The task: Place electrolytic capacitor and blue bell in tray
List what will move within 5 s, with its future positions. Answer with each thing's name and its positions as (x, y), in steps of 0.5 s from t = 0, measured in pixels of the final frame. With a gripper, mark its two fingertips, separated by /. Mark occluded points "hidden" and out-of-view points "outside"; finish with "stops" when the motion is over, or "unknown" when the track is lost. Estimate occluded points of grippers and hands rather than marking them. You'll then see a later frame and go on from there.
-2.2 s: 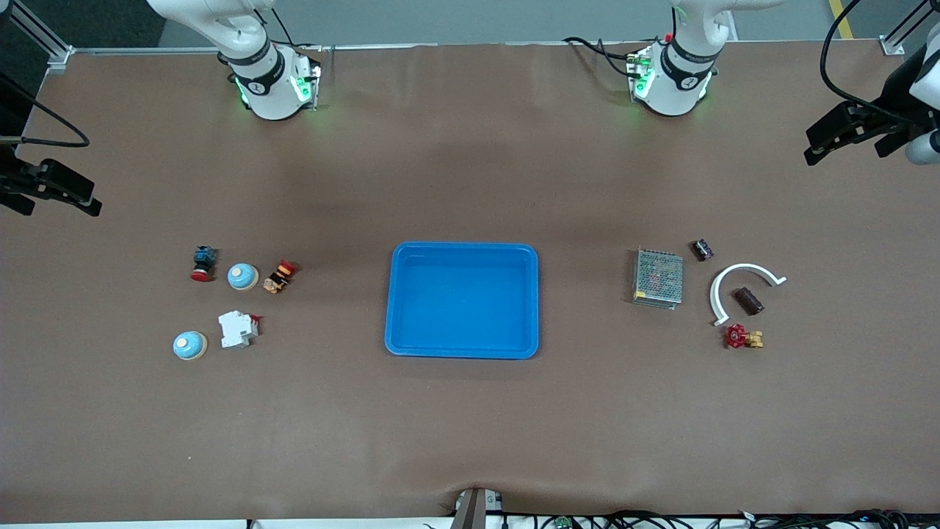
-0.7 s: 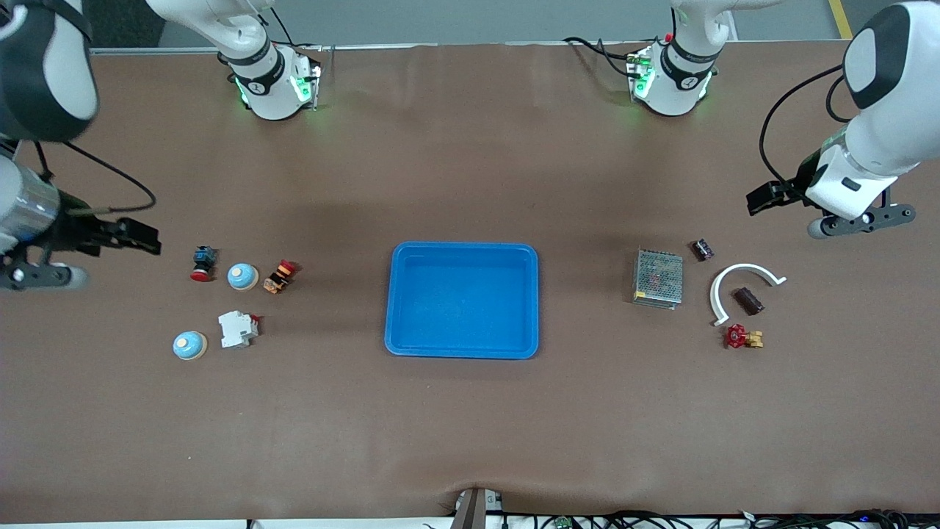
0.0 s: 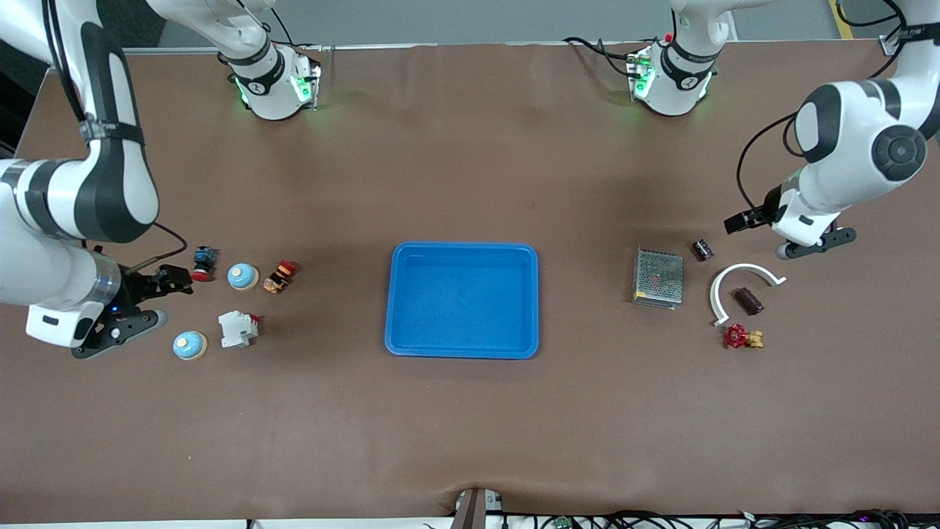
black electrolytic capacitor: (702, 250) (702, 250) (702, 251) (703, 252) (703, 253) (701, 265) (605, 297) (522, 304) (501, 296) (503, 285) (507, 275)
robot's left gripper: (729, 230)/(768, 218) (715, 245)/(749, 234) (696, 252)/(724, 241) (688, 252)/(706, 246) (694, 253)/(706, 249) (693, 267)/(706, 261) (602, 296)/(614, 287) (524, 298)/(534, 287) (505, 288)/(514, 278) (495, 282)/(506, 271) (503, 310)/(528, 280)
robot's right gripper: (142, 313)/(188, 290) (144, 337)/(173, 300) (161, 344)/(184, 307) (174, 351)/(195, 315) (177, 356)/(198, 319) (179, 357)/(199, 321) (180, 359)/(200, 323) (182, 360)/(201, 324) (183, 360)/(201, 325) stops

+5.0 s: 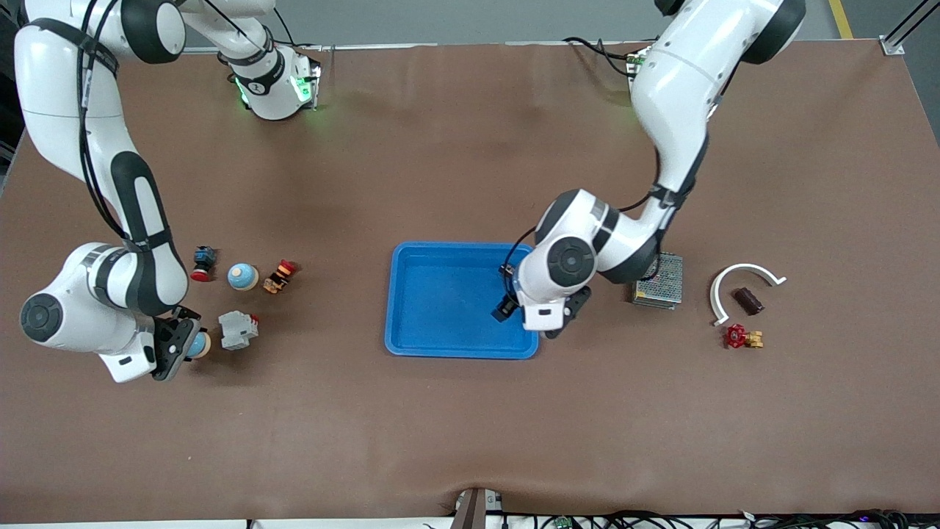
light blue bell: (194, 344) (236, 333) (284, 322) (340, 310) (396, 297) (423, 291) (429, 288) stops
dark brown electrolytic capacitor: (749, 300) hidden hidden hidden (749, 300) (749, 300) (747, 301) (745, 302) (744, 304) (745, 308) (699, 313)
robot's left gripper: (500, 308)/(526, 278) (585, 325)/(618, 295) (688, 317)/(729, 291) (757, 296)/(800, 276) (751, 291)/(788, 272) (743, 291)/(774, 274) (743, 300)/(767, 285) (739, 309)/(761, 296) (739, 306)/(750, 299) (743, 312)/(755, 306) (698, 314)/(711, 305)
robot's right gripper: (188, 357)/(202, 331) (214, 348)/(236, 325) (288, 321)/(318, 309) (365, 300)/(395, 295) (392, 289)/(420, 284) (407, 286)/(434, 281) (414, 286)/(441, 281) (418, 287)/(444, 281) (411, 286)/(447, 278) (351, 268)/(393, 257) (246, 259)/(289, 239)

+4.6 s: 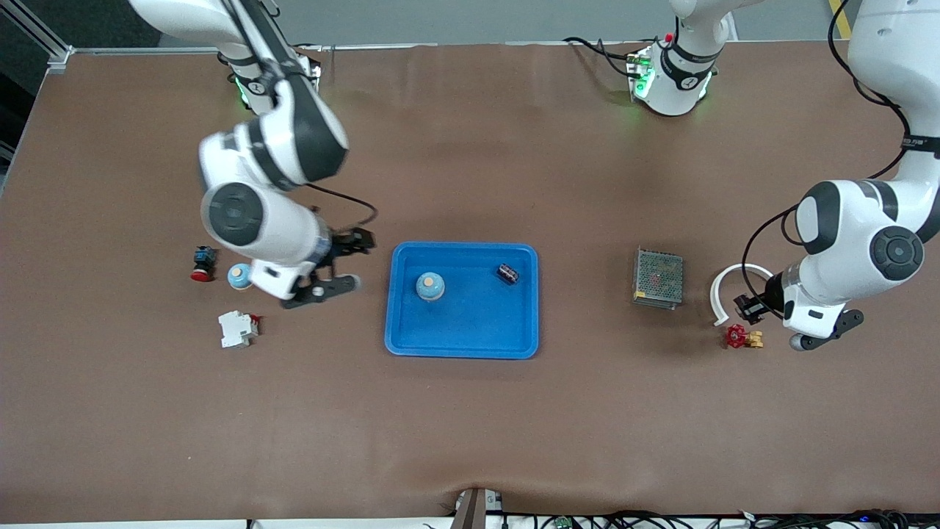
dark brown electrolytic capacitor: (746, 309) (684, 314) (618, 317) (552, 319) (518, 323) (506, 322) stops
robot's left gripper: (741, 312)/(754, 305) (676, 317)/(689, 307) (617, 323)/(628, 311) (551, 319)/(559, 306) (511, 330)/(516, 316) (502, 322)/(507, 309) (502, 332)/(511, 308) (527, 346)/(545, 310) (593, 332)/(627, 300) (677, 312)/(722, 285) (745, 250)/(803, 232)
robot's right gripper: (323, 263)/(367, 249) (227, 261)/(269, 239) (192, 283)/(227, 256) (201, 292)/(232, 264) (208, 301)/(237, 273) (218, 296)/(245, 267) (218, 291)/(245, 262) (224, 283)/(250, 254) (223, 288)/(250, 260) stops

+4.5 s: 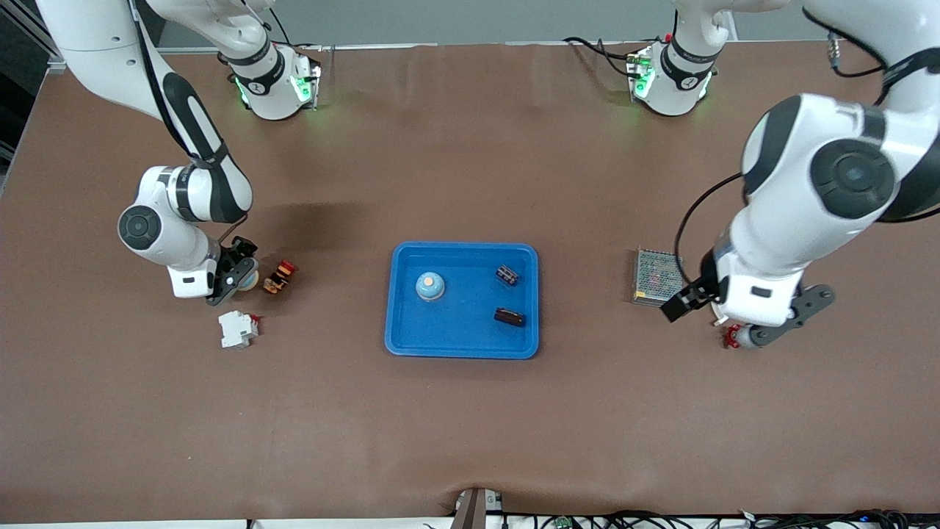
light blue bell: (242, 276) (243, 276) (244, 276) (246, 276) (285, 284) (325, 292) (366, 301) (407, 312) (419, 319) (424, 321) (427, 322)
robot's left gripper: (673, 313)/(717, 286) (743, 254)/(800, 235) (768, 208)/(832, 194) (797, 183)/(861, 173) (793, 174)/(857, 165) (789, 176)/(853, 166) stops
robot's right gripper: (226, 288)/(252, 260) (227, 290)/(253, 263) (231, 288)/(252, 266) (234, 289)/(252, 270) (231, 288)/(256, 270) (302, 281)/(333, 273) (350, 298)/(380, 296) (401, 305)/(429, 306) (403, 322)/(431, 323) (407, 322)/(434, 324) (417, 319)/(444, 319)

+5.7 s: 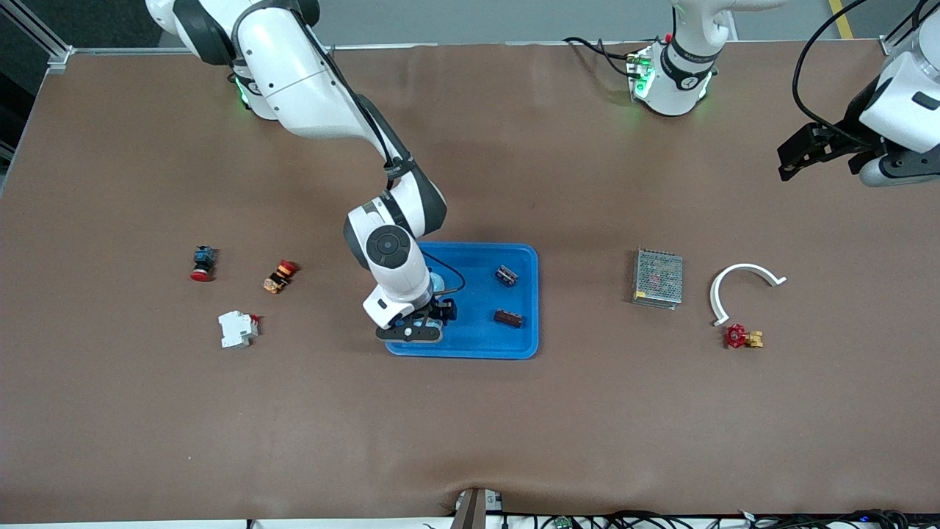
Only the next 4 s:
robot's right gripper: (410, 321)/(444, 322) (405, 314)/(446, 314) (359, 234)/(410, 232) (289, 154)/(346, 151) (201, 141)/(258, 136) (119, 150)/(176, 153) (75, 156)/(132, 157) (66, 158)/(123, 158) (48, 164)/(106, 162)

